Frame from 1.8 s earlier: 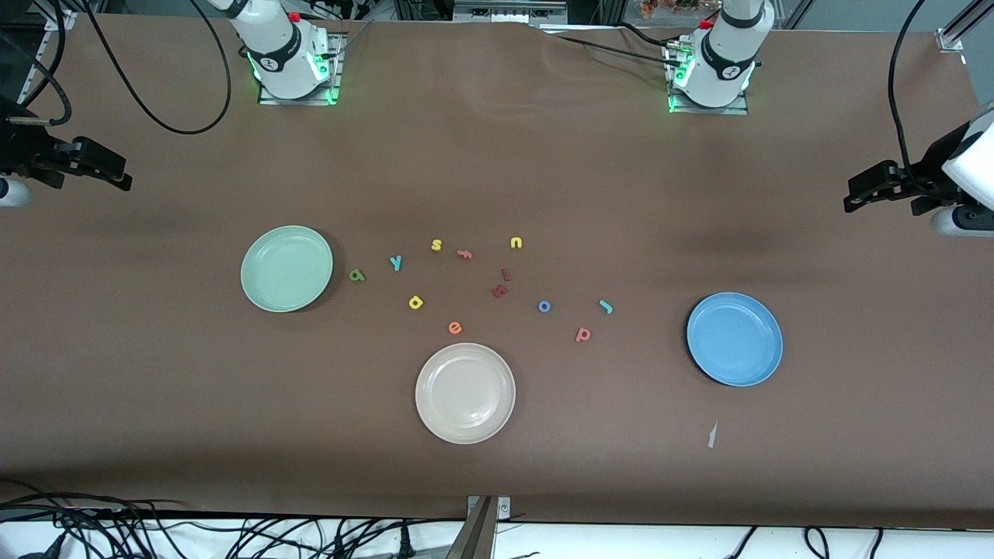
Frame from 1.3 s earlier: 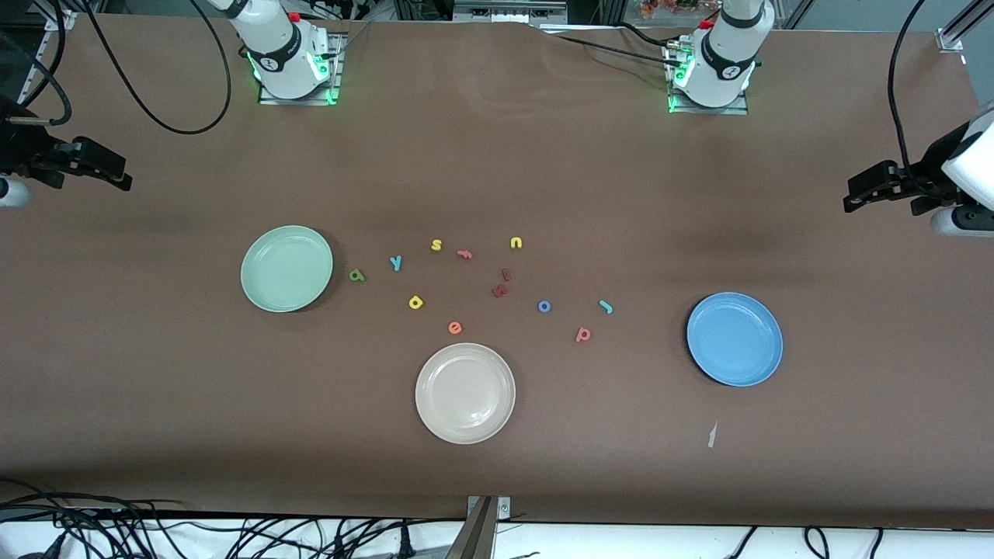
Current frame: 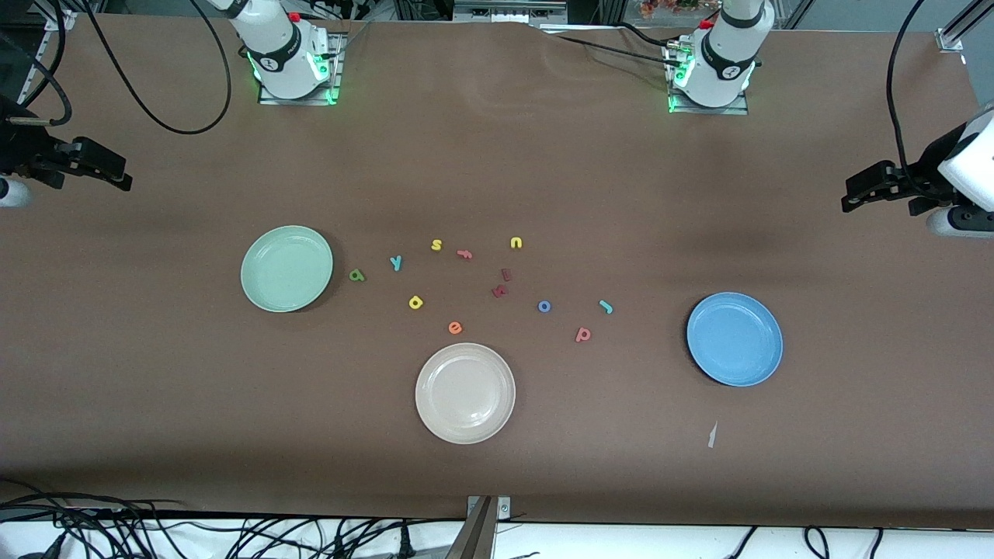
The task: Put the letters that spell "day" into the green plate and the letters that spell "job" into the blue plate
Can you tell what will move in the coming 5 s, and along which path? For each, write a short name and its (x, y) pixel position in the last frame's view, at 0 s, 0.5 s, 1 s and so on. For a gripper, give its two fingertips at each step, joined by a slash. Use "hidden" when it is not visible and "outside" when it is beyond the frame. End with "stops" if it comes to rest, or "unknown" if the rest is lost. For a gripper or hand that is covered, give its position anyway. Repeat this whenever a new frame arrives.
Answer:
robot's left gripper: (844, 206)/(906, 209) (844, 206)/(906, 209) (844, 206)/(906, 209) (843, 206)/(905, 209) (843, 206)/(905, 209) (843, 206)/(905, 209) (837, 218)/(898, 221) (781, 256)/(832, 261) (668, 299)/(715, 290) (615, 321)/(653, 305) (587, 320)/(618, 302)
robot's right gripper: (67, 184)/(128, 186) (67, 184)/(128, 186) (67, 184)/(128, 186) (67, 184)/(128, 186) (67, 184)/(128, 186) (67, 184)/(128, 186) (76, 195)/(137, 196) (182, 230)/(237, 232) (301, 269)/(349, 273) (365, 300)/(407, 300) (397, 299)/(435, 301)

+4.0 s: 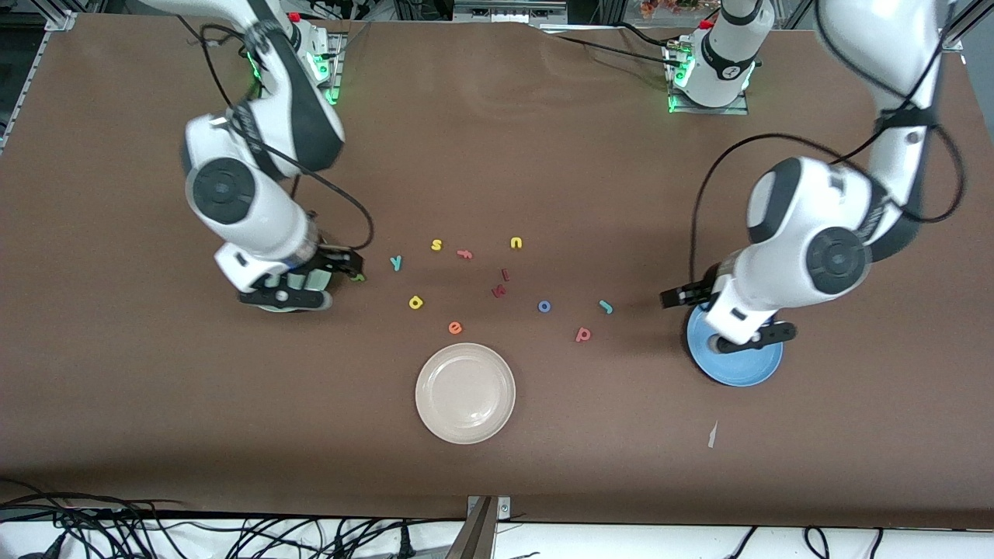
yellow letter a: (415, 303) (415, 303) (415, 303) (415, 303) (415, 303) hidden (287, 267) hidden hidden hidden hidden
teal letter j: (606, 306) hidden hidden hidden hidden hidden hidden hidden hidden hidden (718, 323)
robot's left gripper: (670, 298)/(716, 289) (616, 321)/(654, 305) (587, 320)/(618, 302) (591, 316)/(615, 302) (597, 312)/(607, 306) (609, 305)/(615, 302) (685, 309)/(692, 309) (734, 316)/(746, 319) (696, 320)/(739, 331) (621, 323)/(664, 334) (576, 333)/(616, 346)
robot's right gripper: (299, 269)/(348, 272) (365, 300)/(407, 300) (397, 299)/(435, 301) (405, 301)/(431, 302) (411, 302)/(426, 303) (389, 301)/(403, 301) (292, 277)/(307, 275) (283, 267)/(297, 265) (285, 269)/(323, 265) (332, 259)/(370, 273) (352, 259)/(382, 281)

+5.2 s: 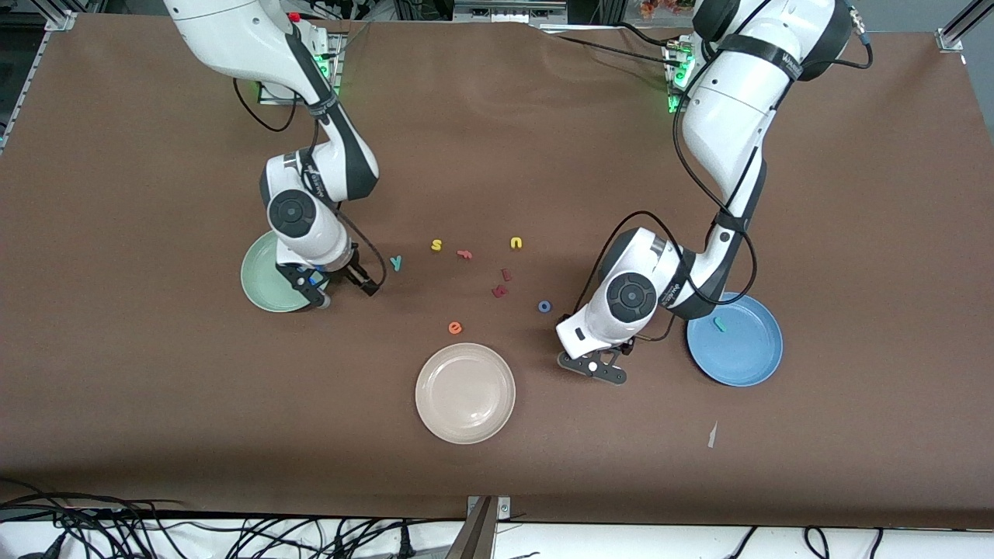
robot's left gripper: (568, 334)/(608, 347) (567, 333)/(595, 343) (573, 334)/(589, 340) (582, 335)/(594, 339) (659, 336)/(671, 341) (727, 330)/(739, 339) (677, 321)/(715, 339) (588, 324)/(630, 329) (536, 318)/(577, 316) (531, 310)/(567, 307) (533, 305)/(558, 303)
robot's right gripper: (343, 262)/(371, 287) (345, 262)/(363, 290) (352, 269)/(361, 284) (356, 274)/(363, 286) (324, 267)/(333, 280) (280, 242)/(291, 253) (279, 230)/(300, 249) (327, 237)/(360, 260) (376, 244)/(411, 259) (388, 254)/(406, 261) (392, 257)/(404, 262)

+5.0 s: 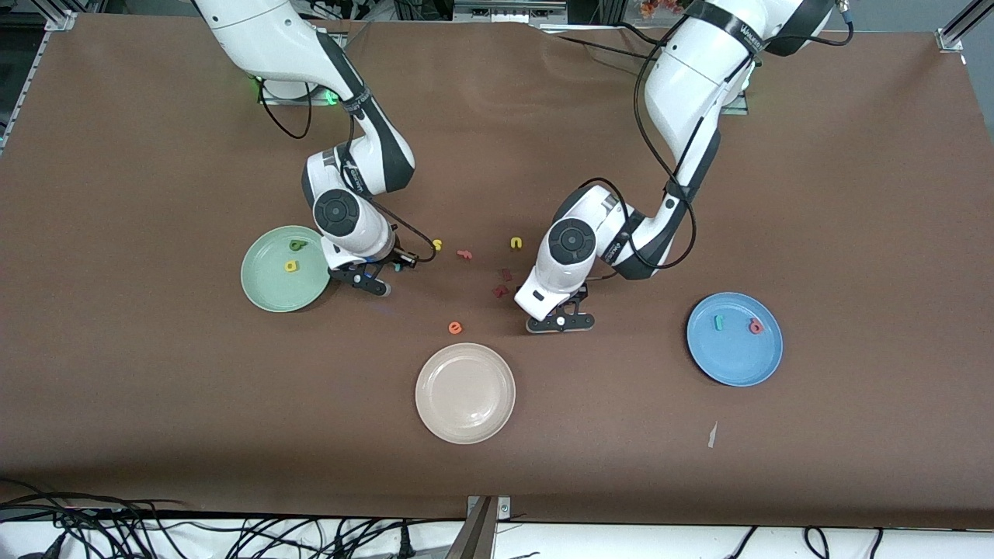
teal letter y: (396, 262) (372, 271) hidden (308, 269) stops
robot's left gripper: (533, 304)/(558, 303) (542, 306)/(555, 305) (548, 305)/(560, 305) (626, 309)/(639, 310) (706, 323)/(719, 327) (724, 316)/(751, 324) (772, 294)/(823, 304) (809, 272)/(867, 276) (856, 245)/(917, 238) (847, 204)/(911, 198) (847, 203)/(910, 195)
robot's right gripper: (392, 257)/(404, 262) (383, 266)/(393, 271) (307, 263)/(317, 267) (291, 258)/(312, 264) (265, 269)/(307, 279) (197, 247)/(250, 248) (147, 228)/(206, 226) (109, 189)/(165, 193) stops

